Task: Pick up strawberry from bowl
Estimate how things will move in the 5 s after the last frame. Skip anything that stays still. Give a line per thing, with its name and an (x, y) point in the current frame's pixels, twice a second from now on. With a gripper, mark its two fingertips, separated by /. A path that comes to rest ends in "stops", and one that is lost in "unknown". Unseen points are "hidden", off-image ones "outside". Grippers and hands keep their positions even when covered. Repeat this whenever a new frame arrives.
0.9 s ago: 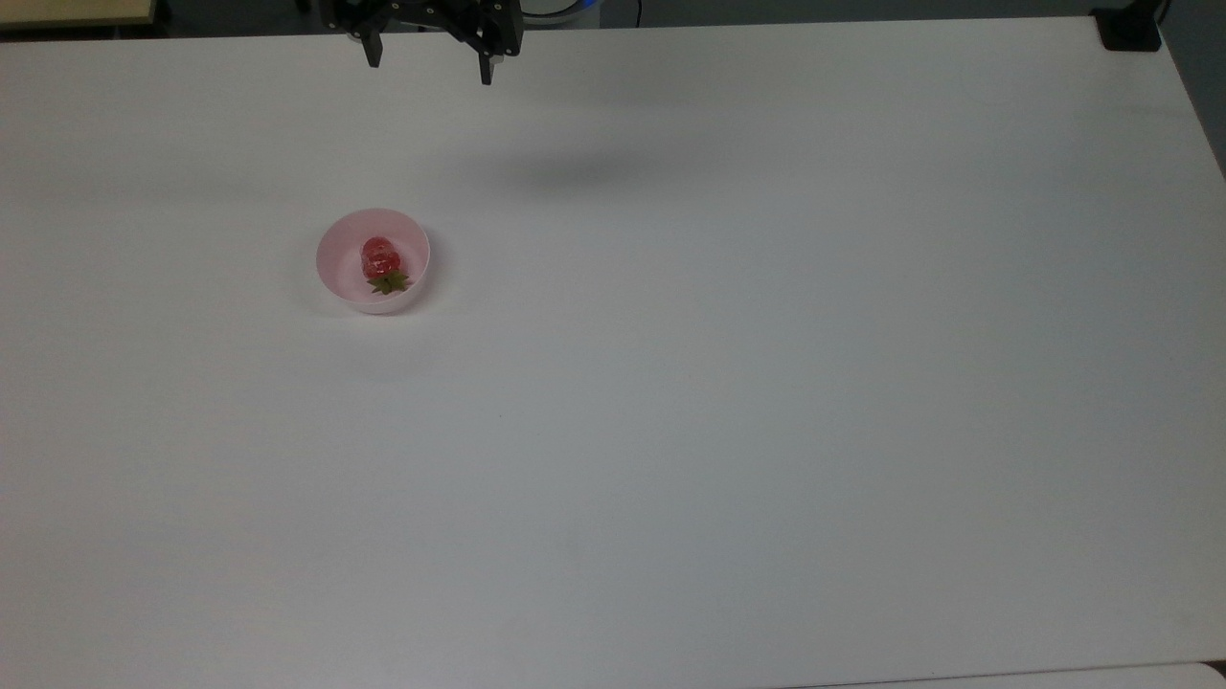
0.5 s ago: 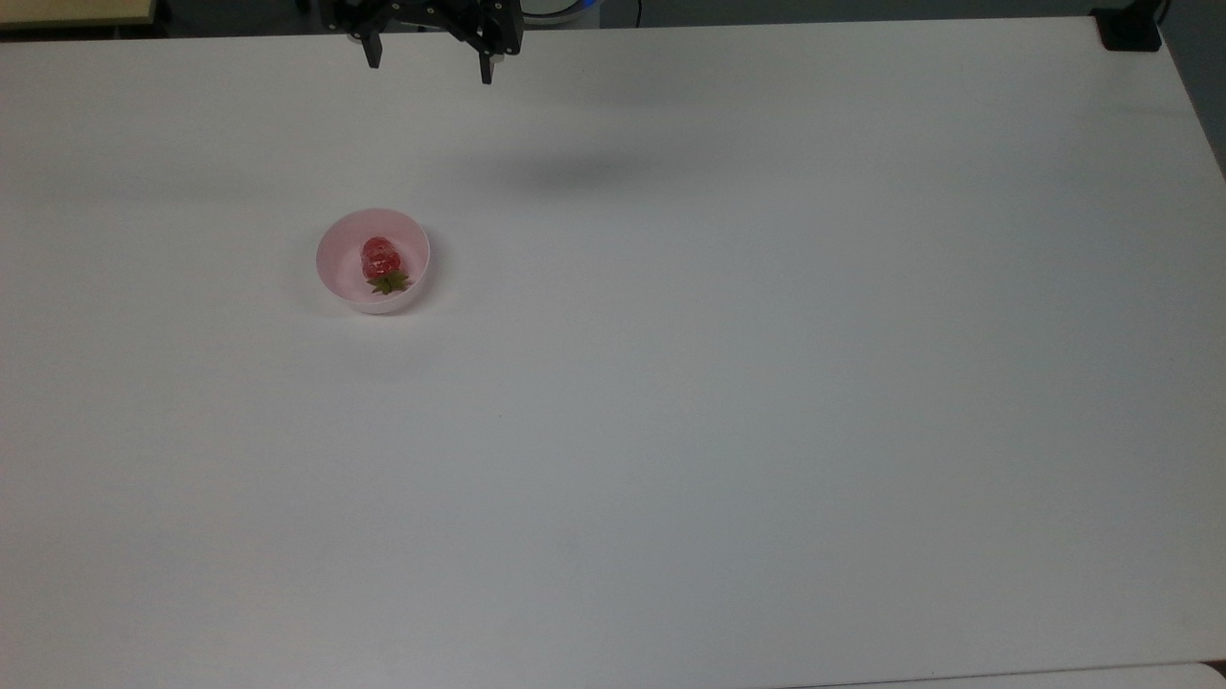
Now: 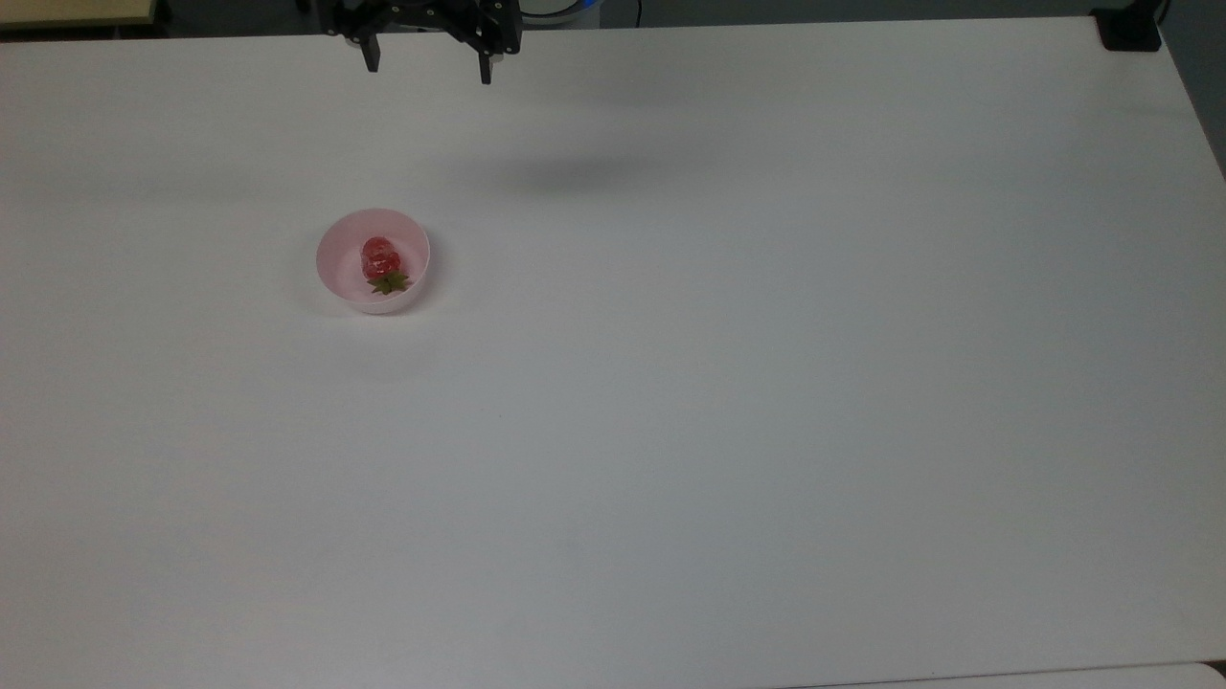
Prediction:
red toy strawberry: (383, 264) (383, 264) (383, 264) (383, 264) (383, 264) (383, 266) (337, 218) (234, 167) (173, 162) (180, 176) (188, 180)
gripper: (380, 65)/(481, 77) (287, 157)/(386, 159) (337, 251)/(410, 240) (351, 271)/(410, 253) (350, 285)/(406, 266) (362, 288)/(395, 277) (345, 240)/(382, 229) (221, 178)/(258, 173) (157, 173)/(193, 171) (139, 181)/(205, 180) (157, 90)/(252, 101)

